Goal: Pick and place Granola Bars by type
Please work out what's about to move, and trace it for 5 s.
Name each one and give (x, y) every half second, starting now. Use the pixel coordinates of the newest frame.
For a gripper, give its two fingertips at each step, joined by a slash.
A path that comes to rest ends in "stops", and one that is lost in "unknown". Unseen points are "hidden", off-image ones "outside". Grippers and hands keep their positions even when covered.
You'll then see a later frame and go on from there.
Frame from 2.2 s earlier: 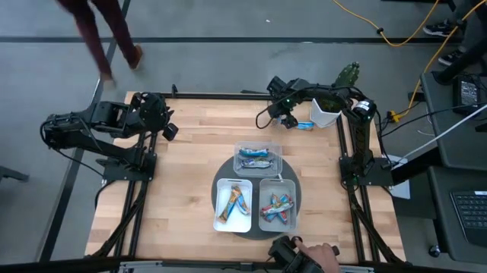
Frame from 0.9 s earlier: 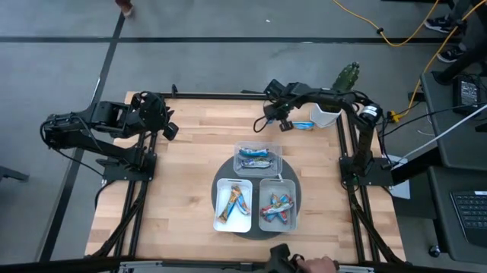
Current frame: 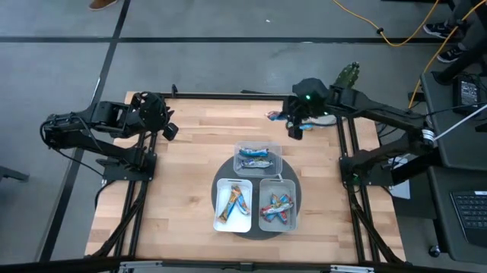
blue and red granola bar: (279, 116) (286, 141) (282, 172) (279, 198) (277, 204) (276, 202) (277, 198) stops
robot's right gripper: (278, 117)/(278, 117) (286, 143)/(286, 142) (289, 174)/(289, 174) (281, 197)/(281, 197) (279, 202)/(279, 202) (281, 198)/(280, 196) (280, 189)/(277, 181) (284, 151)/(284, 142) (292, 127)/(293, 114) (294, 117)/(296, 104) (295, 123)/(298, 111)

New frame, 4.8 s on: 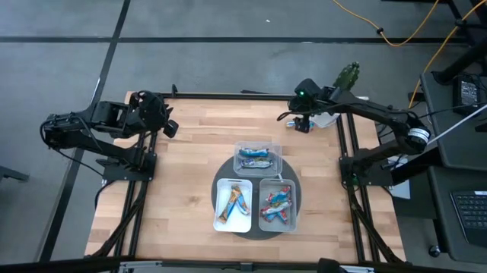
blue and orange granola bar: (300, 125) (300, 125) (300, 125) (300, 127) (296, 115) (289, 104) (275, 104) (257, 106) (246, 109) (240, 111) (237, 112)
robot's left gripper: (170, 106)/(173, 108) (170, 106)/(173, 108) (170, 106)/(173, 108) (170, 106)/(173, 108) (170, 106)/(173, 108) (170, 106)/(173, 108) (180, 108)/(183, 111) (198, 107)/(200, 111) (220, 108)/(224, 119) (233, 106)/(239, 124) (240, 107)/(244, 122)
robot's right gripper: (294, 120)/(297, 107) (293, 126)/(296, 114) (292, 132)/(294, 122) (291, 130)/(292, 128) (289, 122)/(289, 121) (282, 100)/(282, 99) (269, 102)/(270, 101) (251, 100)/(251, 99) (239, 108)/(239, 106) (235, 107)/(235, 105) (233, 108)/(233, 106)

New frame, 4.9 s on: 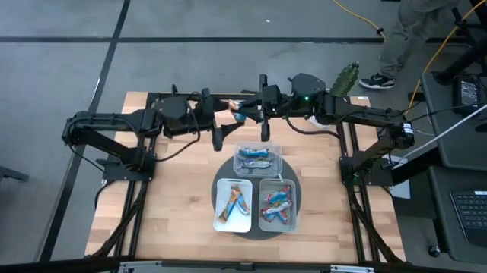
blue and orange granola bar: (237, 111) (237, 113) (236, 114) (233, 115) (208, 123) (200, 152) (220, 174) (240, 197) (234, 201) (229, 204) (227, 205)
robot's left gripper: (239, 106)/(243, 123) (242, 114)/(243, 117) (242, 116)/(242, 117) (237, 116)/(237, 116) (214, 122)/(214, 123) (202, 153)/(202, 153) (217, 182)/(218, 183) (235, 199)/(235, 200) (234, 210)/(234, 211) (231, 206)/(234, 214) (229, 198)/(231, 207)
robot's right gripper: (233, 108)/(233, 106) (233, 109)/(233, 107) (234, 115)/(234, 110) (243, 123)/(242, 112) (271, 115)/(274, 105) (299, 112)/(303, 103) (303, 120)/(306, 110) (310, 123)/(312, 112) (323, 122)/(324, 111) (325, 123)/(326, 112) (319, 127)/(320, 116)

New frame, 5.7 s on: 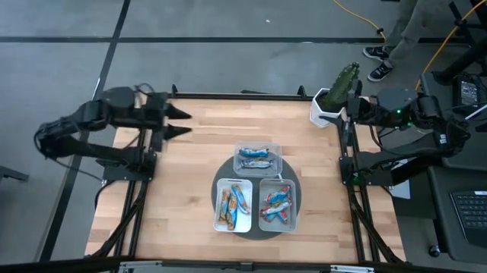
robot's left gripper: (195, 119)/(194, 131) (192, 124)/(192, 132) (199, 140)/(200, 147) (199, 140)/(200, 148) (191, 138)/(189, 147) (191, 140)/(189, 149) (197, 148)/(196, 156) (195, 146)/(193, 155) (196, 150)/(195, 161) stops

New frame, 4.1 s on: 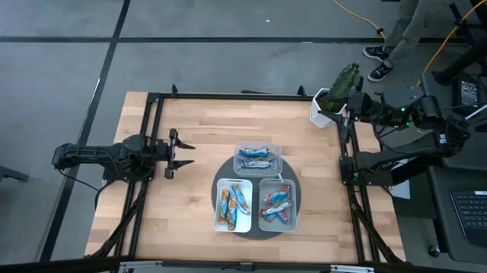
robot's right gripper: (318, 112)/(321, 100) (318, 111)/(320, 100) (318, 112)/(320, 101) (304, 149)/(303, 138) (320, 165)/(315, 156) (313, 163)/(310, 154) (306, 163)/(305, 155) stops

